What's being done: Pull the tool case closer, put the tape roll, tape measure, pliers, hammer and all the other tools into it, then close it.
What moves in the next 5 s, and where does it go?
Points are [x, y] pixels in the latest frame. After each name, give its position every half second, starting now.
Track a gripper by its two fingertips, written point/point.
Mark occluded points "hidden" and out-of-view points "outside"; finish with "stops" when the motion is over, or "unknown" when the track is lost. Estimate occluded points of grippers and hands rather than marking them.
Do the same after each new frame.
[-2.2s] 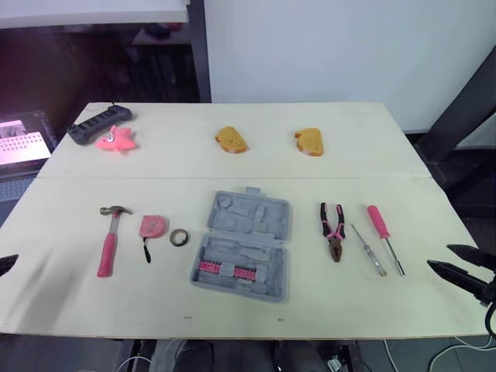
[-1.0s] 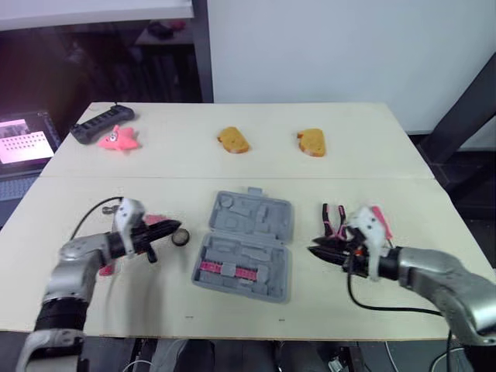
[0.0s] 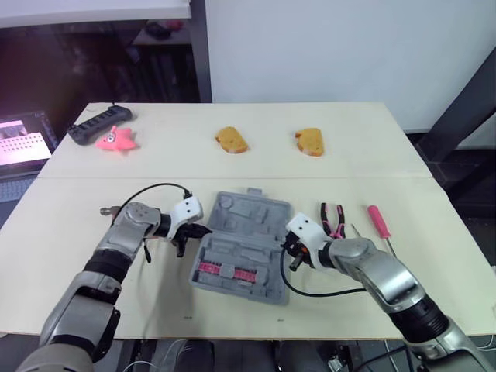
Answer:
grey plastic tool case: [243, 247] [237, 261] [231, 279] [224, 297] stops
left gripper: [211, 230]/[212, 232] [205, 246]/[206, 248] [194, 266]/[196, 269] [183, 287]/[185, 290] [183, 290]/[184, 293] [175, 287]/[176, 290] [118, 280]/[121, 286] [34, 272]/[40, 283] [31, 252]/[42, 267] [82, 224]/[100, 241] [133, 218]/[144, 242]
right gripper: [282, 244]/[281, 246] [279, 257]/[277, 259] [273, 271]/[271, 274] [266, 285]/[265, 288] [265, 288]/[264, 291] [286, 285]/[285, 287] [349, 279]/[341, 286] [432, 272]/[411, 287] [421, 251]/[399, 273] [348, 220]/[331, 248] [287, 211]/[277, 244]

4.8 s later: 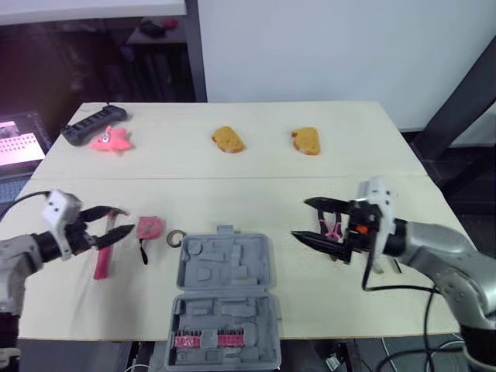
black tape roll: [179, 237] [179, 237] [179, 237] [178, 239] [177, 239] [172, 226] [196, 243] stops
left gripper: [113, 208]/[135, 226] [163, 234]/[157, 267] [177, 233]/[166, 263] [180, 240]/[177, 252] [181, 243]/[181, 248] [172, 229]/[173, 234] [194, 244]/[193, 250] [194, 247]/[193, 253] [195, 247]/[192, 256] [199, 237]/[189, 258] [201, 235]/[193, 252]
right gripper: [304, 202]/[291, 232] [263, 225]/[256, 262] [260, 226]/[252, 261] [263, 226]/[254, 260] [263, 225]/[252, 259] stops

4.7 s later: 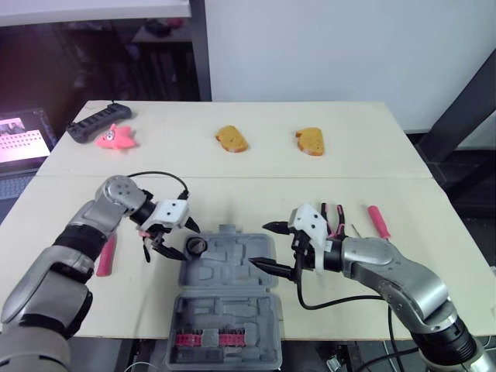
left gripper: [200, 232]/[188, 260] [201, 237]/[196, 247] [202, 235]/[198, 246] [202, 233]/[198, 248] [201, 236]/[198, 250] [200, 240]/[198, 253] [161, 241]/[162, 253] [96, 240]/[101, 252] [90, 242]/[103, 254] [100, 243]/[121, 257] [105, 244]/[133, 259]
right gripper: [262, 226]/[248, 260] [263, 226]/[249, 259] [263, 226]/[249, 259] [263, 226]/[249, 259] [263, 227]/[249, 259] [264, 227]/[250, 259] [298, 231]/[283, 260] [355, 237]/[336, 262] [355, 228]/[338, 254] [342, 214]/[326, 243] [334, 205]/[319, 236]

